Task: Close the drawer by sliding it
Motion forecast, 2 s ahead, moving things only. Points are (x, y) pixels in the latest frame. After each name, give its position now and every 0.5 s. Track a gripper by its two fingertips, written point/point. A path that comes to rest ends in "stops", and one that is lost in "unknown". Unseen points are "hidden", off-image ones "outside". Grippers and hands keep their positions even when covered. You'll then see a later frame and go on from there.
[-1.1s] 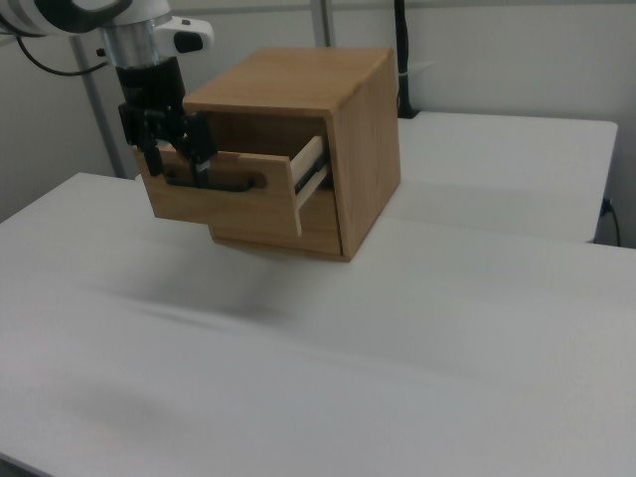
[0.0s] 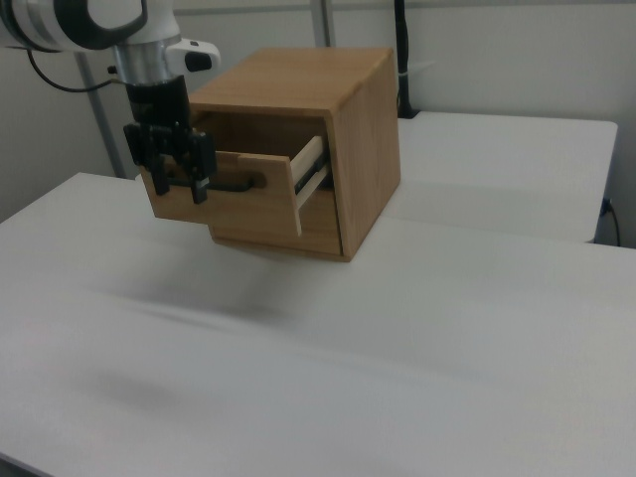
wooden drawer with black handle: (236, 182) (237, 181) (240, 177) (254, 161) (260, 152)
gripper: (203, 200)/(166, 193) (188, 198)/(187, 198) (200, 192)/(199, 192) (225, 168)/(225, 168) (239, 156)/(239, 156)

